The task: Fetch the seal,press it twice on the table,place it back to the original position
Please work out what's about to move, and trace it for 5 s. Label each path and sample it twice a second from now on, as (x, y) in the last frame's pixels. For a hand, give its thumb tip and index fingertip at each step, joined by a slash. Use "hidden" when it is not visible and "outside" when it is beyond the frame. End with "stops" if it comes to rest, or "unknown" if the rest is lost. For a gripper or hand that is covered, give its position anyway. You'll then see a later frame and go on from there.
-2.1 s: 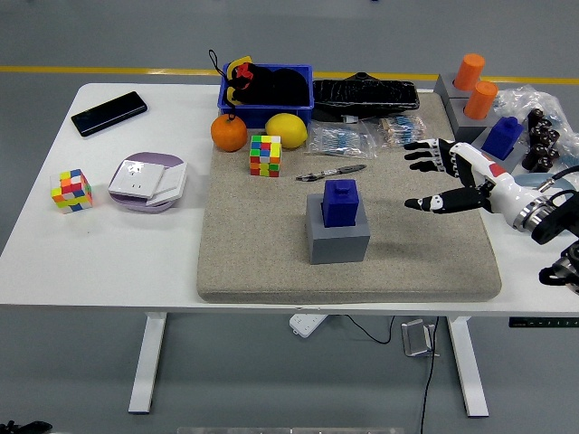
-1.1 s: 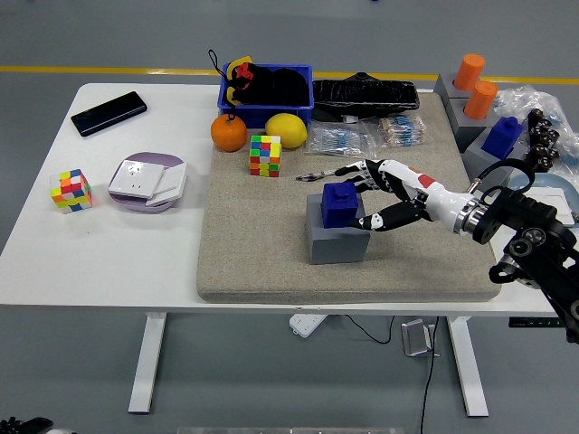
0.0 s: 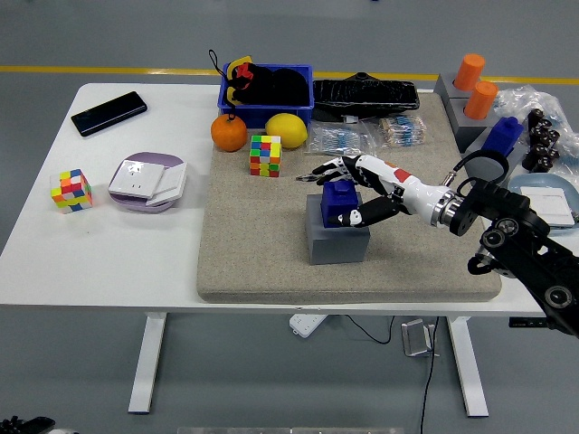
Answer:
blue square seal: (339, 205) (339, 205) (338, 205) (343, 196) (377, 177) (419, 179) (430, 218) (426, 226) (413, 199) (380, 176) (351, 187)
right hand: (329, 220)/(313, 173) (333, 219)/(318, 177) (332, 215)/(319, 180) (337, 205)/(325, 169) (371, 185)/(362, 147) (415, 186)/(409, 150) (425, 222)/(421, 189) (421, 231)/(416, 197) (411, 206)/(403, 169) (379, 186)/(369, 145) (346, 196)/(337, 156)

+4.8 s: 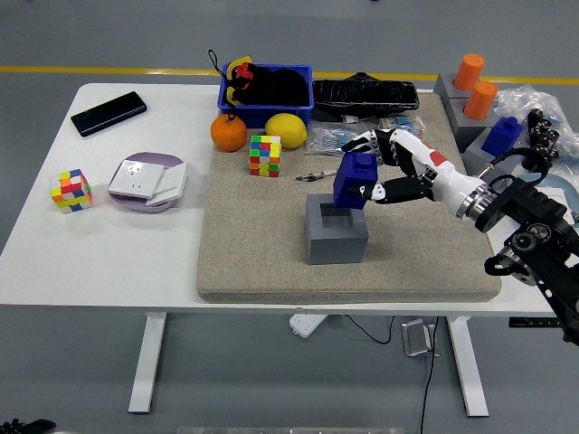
blue square seal: (355, 181) (346, 196) (336, 202) (329, 202) (328, 201) (330, 199) (330, 201) (334, 200) (336, 200) (337, 199) (339, 196)
right hand: (351, 190)/(342, 149) (339, 204)/(330, 167) (329, 211)/(318, 175) (322, 212)/(310, 176) (321, 210)/(311, 174) (323, 209)/(313, 173) (324, 210)/(313, 174) (327, 209)/(318, 173) (331, 207)/(322, 172) stops

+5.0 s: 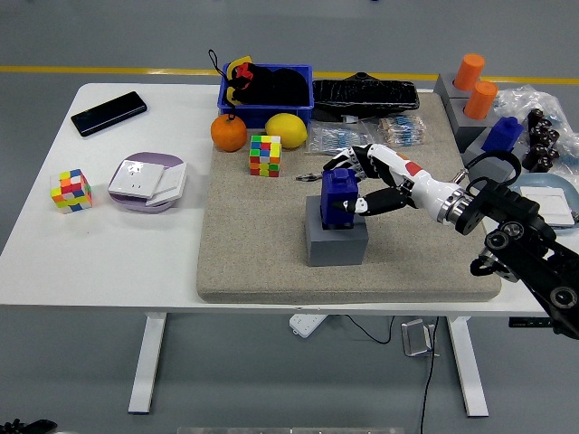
right hand: (334, 204)/(324, 168) (336, 208)/(326, 172) (332, 210)/(322, 175) (330, 212)/(320, 176) (328, 213)/(319, 178) (330, 213)/(321, 179) (329, 220)/(319, 179) (332, 224)/(319, 162) (365, 201)/(365, 148) (484, 165)/(500, 126) outside

